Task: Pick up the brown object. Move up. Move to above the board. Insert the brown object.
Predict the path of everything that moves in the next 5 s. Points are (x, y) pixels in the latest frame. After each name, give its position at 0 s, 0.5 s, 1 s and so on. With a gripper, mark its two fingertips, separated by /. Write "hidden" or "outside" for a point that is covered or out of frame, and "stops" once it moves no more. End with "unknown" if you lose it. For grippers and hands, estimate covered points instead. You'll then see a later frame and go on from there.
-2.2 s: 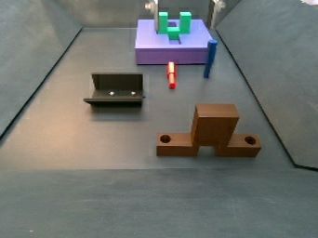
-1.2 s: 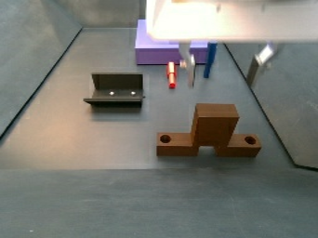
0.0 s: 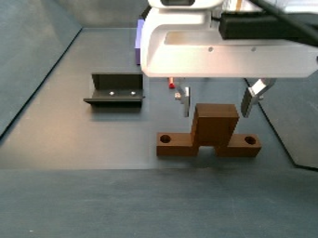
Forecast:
brown T-shaped block with two holes: (210, 133) (210, 133) (210, 132) (211, 131) (212, 132) (216, 134) (222, 123) (240, 71) (255, 6) hidden hidden
gripper: (186, 112)/(240, 113) (185, 122)/(236, 123) (185, 127)/(235, 129) (199, 126)/(222, 127) (198, 125)/(221, 126) (203, 128)/(226, 129) (209, 115)/(234, 116) (225, 60)/(257, 61) outside outside outside

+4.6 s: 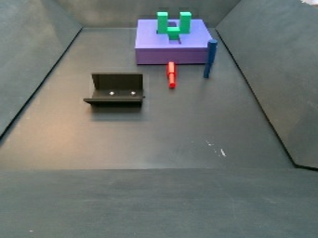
brown T-shaped block with two holes: hidden hidden hidden hidden hidden hidden (180, 0) (179, 0) (177, 1) (176, 5) (174, 8)

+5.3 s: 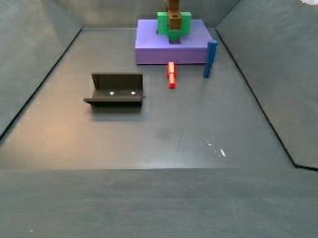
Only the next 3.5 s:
brown T-shaped block with two holes: (173, 10) (174, 14) (176, 19) (175, 21) stops
gripper: outside outside/(172, 1) (173, 4)/(174, 8) (172, 5)/(173, 9) (172, 8)/(173, 13) stops

